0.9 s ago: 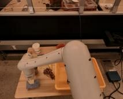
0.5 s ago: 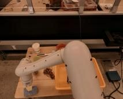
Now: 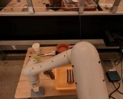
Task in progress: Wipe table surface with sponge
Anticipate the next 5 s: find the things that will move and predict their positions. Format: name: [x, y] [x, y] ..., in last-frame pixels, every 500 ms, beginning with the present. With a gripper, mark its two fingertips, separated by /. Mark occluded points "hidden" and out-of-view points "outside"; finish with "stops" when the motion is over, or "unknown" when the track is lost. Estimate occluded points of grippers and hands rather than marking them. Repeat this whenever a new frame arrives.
blue-gray sponge: [37, 92] [42, 87] [42, 82] [33, 83] [29, 88] [35, 92] [40, 88] [42, 81] [34, 82] [30, 86] [33, 91]
robot's right gripper: [35, 88]/[35, 87] [41, 84]/[41, 83] [41, 78]/[41, 77] [32, 78]/[32, 78] [26, 84]/[26, 83] [32, 88]/[31, 87] [38, 84]/[38, 84] [40, 78]/[40, 77] [32, 78]/[32, 77] [28, 82]/[28, 81] [30, 88]/[30, 87]

